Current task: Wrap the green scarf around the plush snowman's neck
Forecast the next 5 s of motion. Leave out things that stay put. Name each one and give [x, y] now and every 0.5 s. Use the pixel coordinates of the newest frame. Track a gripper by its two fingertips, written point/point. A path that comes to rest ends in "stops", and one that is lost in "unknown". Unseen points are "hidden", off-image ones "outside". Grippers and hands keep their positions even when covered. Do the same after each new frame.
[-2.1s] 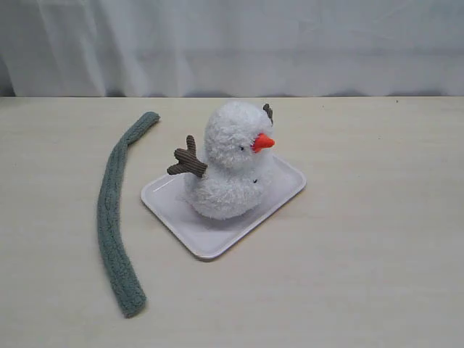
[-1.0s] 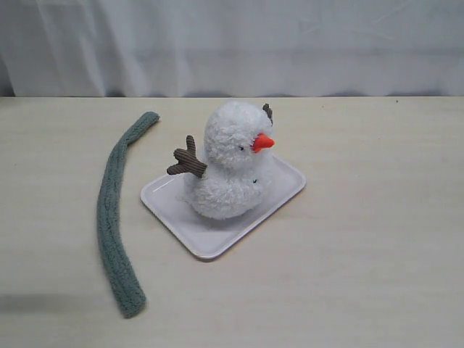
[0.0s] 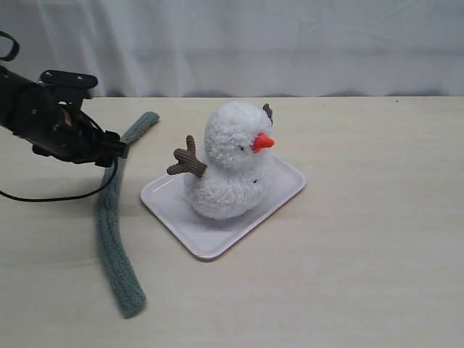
green scarf: [115, 214] [115, 214] [113, 217] [110, 221] [152, 189] [168, 83] [248, 81] [278, 120] [267, 128] [256, 131] [255, 138]
robot's left gripper: [75, 152]/[116, 160] [92, 180]/[130, 187] [108, 189]/[115, 190] [105, 194]/[106, 194] [163, 120]/[164, 121] [169, 30]/[171, 31] outside [308, 82]/[309, 83] [239, 59]/[240, 61] [223, 96]/[224, 97] [219, 110]/[223, 116]

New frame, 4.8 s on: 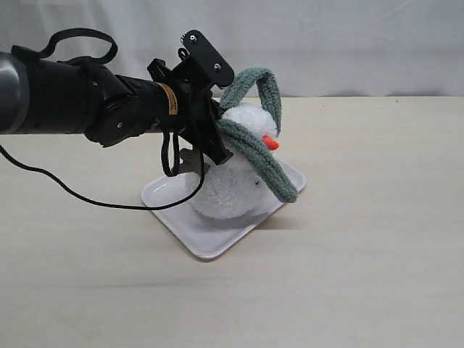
green scarf: [257, 135] [251, 144] [249, 146] [247, 149] [246, 151] [244, 152] [239, 151] [241, 158] [241, 167] stops
robot's left gripper: [221, 113]/[222, 114] [208, 81]/[228, 107] [200, 80]/[223, 107] [280, 38]/[304, 73] [313, 76]/[327, 112] [293, 87]/[301, 120] [277, 104]/[280, 118] [303, 136]/[303, 136] [295, 172]/[295, 172] [292, 159]/[291, 188] [258, 107]/[269, 134]

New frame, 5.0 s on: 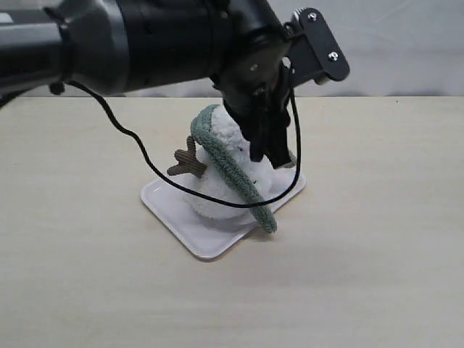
green scarf: [238, 167] [239, 168] [240, 176] stops
robot's left gripper: [258, 107]/[269, 134] [214, 121]/[214, 121] [217, 151]/[217, 151] [220, 106]/[220, 106] [243, 72]/[243, 72] [161, 72]/[161, 72] [56, 78]/[56, 78] [53, 86]/[53, 86] [53, 86]/[53, 86] [7, 116]/[7, 116] outside

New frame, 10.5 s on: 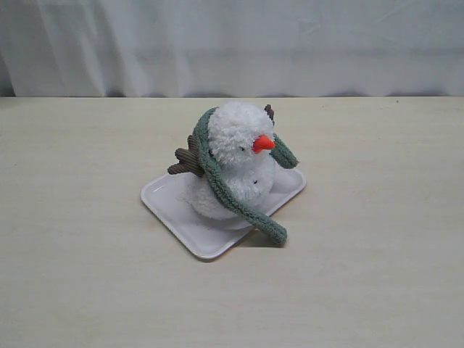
robot's right gripper: outside outside outside outside outside outside [437, 123]/outside [339, 176]/[364, 180] [306, 181]/[329, 185] [298, 181]/[320, 185] [297, 180]/[310, 183]

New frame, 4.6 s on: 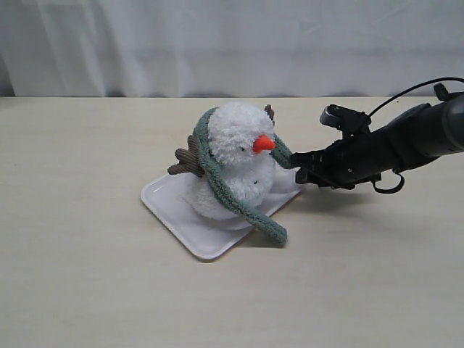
green scarf: [238, 175] [239, 177] [251, 184] [281, 185] [274, 188] [267, 192] [260, 192] [252, 180] [245, 168] [239, 158] [239, 158]
white plush snowman: [228, 162] [230, 164] [244, 171] [277, 167] [270, 171] [264, 174] [257, 174] [254, 162] [251, 149] [249, 139] [249, 139]
white rectangular tray: [223, 199] [224, 201] [236, 209] [268, 202] [262, 206] [256, 211] [251, 211] [250, 197] [248, 184] [246, 173] [246, 173]
robot's right gripper: [296, 179]/[318, 183] [299, 181]/[306, 183] [311, 185]/[315, 186] [350, 201]/[354, 203] [321, 198]/[342, 207] [310, 169]/[328, 170] [309, 191]/[327, 185] [312, 185]/[317, 186] [300, 188]/[319, 191] [311, 168]/[336, 166] [280, 148]/[306, 142]

